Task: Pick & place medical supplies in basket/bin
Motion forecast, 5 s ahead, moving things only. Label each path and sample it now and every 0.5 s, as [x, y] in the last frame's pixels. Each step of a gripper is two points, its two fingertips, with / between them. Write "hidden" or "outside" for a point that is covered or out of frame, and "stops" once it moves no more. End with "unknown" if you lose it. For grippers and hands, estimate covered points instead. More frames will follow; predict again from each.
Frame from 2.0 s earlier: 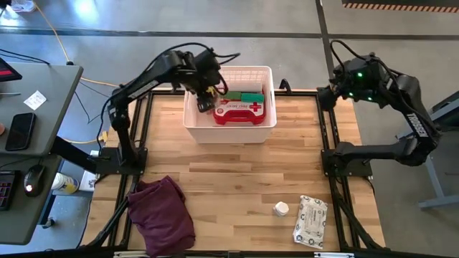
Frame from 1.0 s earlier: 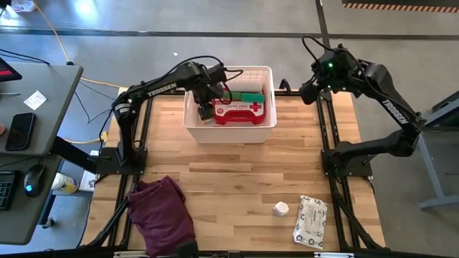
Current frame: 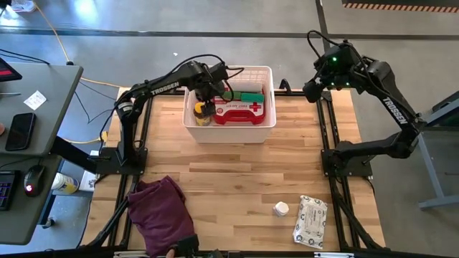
robot's left gripper: [206, 96]/[209, 108] [211, 84]/[216, 96] [219, 71]/[226, 82] [236, 94]/[244, 103] [242, 109]/[249, 119] [236, 133]/[241, 146] [236, 140]/[240, 153] [236, 138]/[241, 151] [236, 137]/[241, 150] [236, 135]/[241, 148] [236, 140]/[240, 153]
robot's right gripper: [306, 84]/[316, 76] [299, 89]/[307, 81] [289, 114]/[293, 104] [287, 160]/[286, 150] [282, 189]/[282, 177] [283, 216]/[283, 204] [282, 214]/[282, 201] [281, 219]/[280, 204] [280, 215]/[281, 200] [281, 217]/[287, 205] [277, 211]/[285, 201]

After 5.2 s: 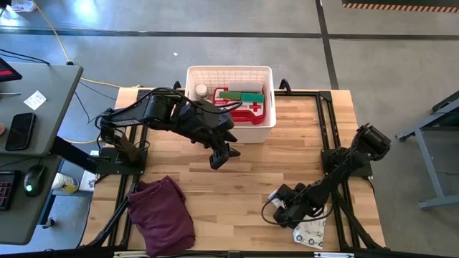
white pill bottle: [278, 201] [279, 197] [275, 182] [267, 167] [259, 162] [258, 162] [257, 162] [258, 151] [260, 127] [262, 105] [264, 95]
robot's left gripper: [236, 140]/[240, 154] [237, 137]/[240, 152] [246, 141]/[242, 159] [259, 150]/[253, 167] [254, 149]/[248, 164] [254, 150]/[249, 165] [252, 151]/[248, 162] [251, 148]/[248, 158] [252, 125]/[252, 136] [263, 96]/[265, 107] [265, 91]/[267, 101]
robot's right gripper: [279, 212]/[286, 203] [283, 210]/[287, 204] [279, 191]/[282, 189] [264, 175]/[267, 174] [257, 171]/[259, 170] [256, 170]/[258, 169] [255, 169]/[257, 168] [258, 167]/[257, 161] [267, 129]/[264, 116] [271, 114]/[270, 98] [274, 108]/[273, 92]

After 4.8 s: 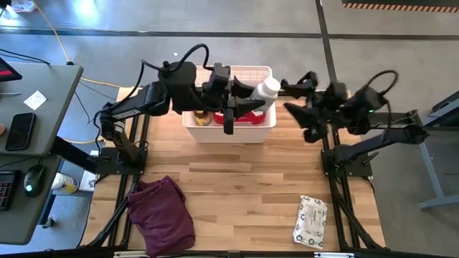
white pill bottle: [264, 95] [265, 95] [271, 100] [270, 101] [268, 107] [260, 122] [255, 129] [253, 133] stops
robot's left gripper: [264, 92]/[266, 102] [266, 92]/[267, 102] [271, 100]/[273, 109] [271, 100]/[273, 110] [259, 95]/[262, 110] [246, 109]/[248, 124] [250, 113]/[252, 133] [251, 120]/[252, 136] [252, 124]/[252, 138] [252, 130]/[252, 141] [254, 132]/[254, 145]
robot's right gripper: [282, 106]/[280, 89] [269, 109]/[267, 94] [263, 113]/[261, 98] [263, 110]/[262, 101] [262, 113]/[262, 106] [258, 131]/[259, 124] [251, 140]/[251, 133] [252, 142]/[252, 135] [253, 145]/[253, 138] stops

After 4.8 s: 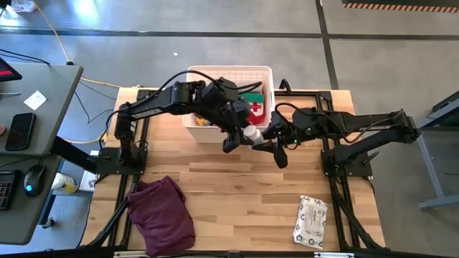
white pill bottle: [254, 135] [254, 136] [255, 136] hidden hidden hidden hidden hidden [204, 121] stops
robot's left gripper: [253, 131]/[254, 146] [254, 133]/[255, 143] [255, 120]/[256, 130] [227, 103]/[230, 113] [218, 104]/[220, 112] [214, 110]/[217, 117] [207, 111]/[211, 118] [206, 116]/[210, 123] [207, 115]/[212, 123] [204, 115]/[212, 127] [206, 101]/[214, 112]
robot's right gripper: [253, 145]/[253, 139] [254, 147]/[254, 140] [256, 142]/[257, 132] [272, 127]/[276, 115] [278, 106]/[285, 97] [280, 99]/[288, 92] [281, 97]/[289, 89] [279, 97]/[287, 90] [278, 98]/[286, 91] [278, 99]/[285, 92] [288, 124]/[295, 117]

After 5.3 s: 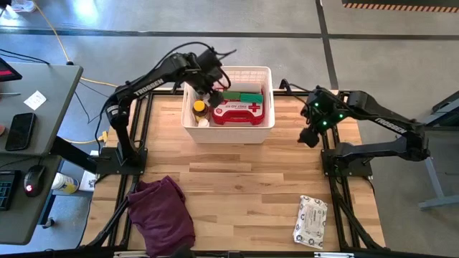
white patterned wipes packet: [311, 221] [311, 221] [311, 221] [311, 221] [311, 221] [311, 221] [311, 222] [302, 206] [281, 167] [257, 153] [231, 113]
robot's left gripper: [210, 91]/[219, 101] [223, 91]/[234, 101] [230, 116]/[240, 127] [230, 126]/[241, 137] [230, 125]/[241, 136] [230, 125]/[241, 137] [230, 125]/[241, 137] [230, 122]/[240, 134] [227, 111]/[238, 123] [219, 92]/[230, 105] [202, 58]/[214, 70]
robot's right gripper: [298, 141]/[303, 134] [310, 174]/[313, 166] [313, 192]/[312, 185] [307, 199]/[305, 191] [306, 202]/[305, 195] [306, 204]/[304, 196] [306, 203]/[305, 199] [302, 200]/[302, 200] [287, 170]/[287, 170] [268, 135]/[268, 135] [234, 90]/[234, 90]

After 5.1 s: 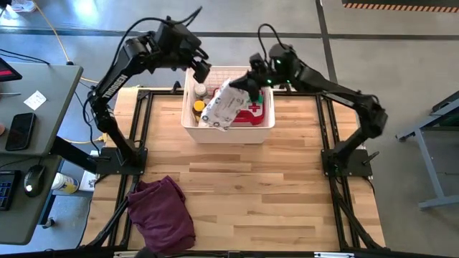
white patterned wipes packet: [225, 105] [223, 100] [225, 99] [248, 102] [225, 104] [233, 105] [240, 105] [247, 106] stops
robot's left gripper: [200, 55]/[212, 67] [194, 50]/[205, 61] [197, 55]/[207, 66] [198, 56]/[207, 68] [196, 58]/[205, 70] [196, 58]/[205, 71] [200, 59]/[209, 71] [218, 71]/[224, 81] [227, 85]/[232, 96] [229, 85]/[236, 98] [232, 92]/[238, 105]
robot's right gripper: [230, 86]/[230, 86] [225, 74]/[225, 74] [231, 86]/[231, 86] [240, 96]/[240, 96] [234, 87]/[234, 87] [247, 99]/[247, 99] [247, 95]/[251, 95] [257, 90]/[262, 89] [271, 74]/[275, 71] [284, 77]/[288, 73] [284, 87]/[287, 82]

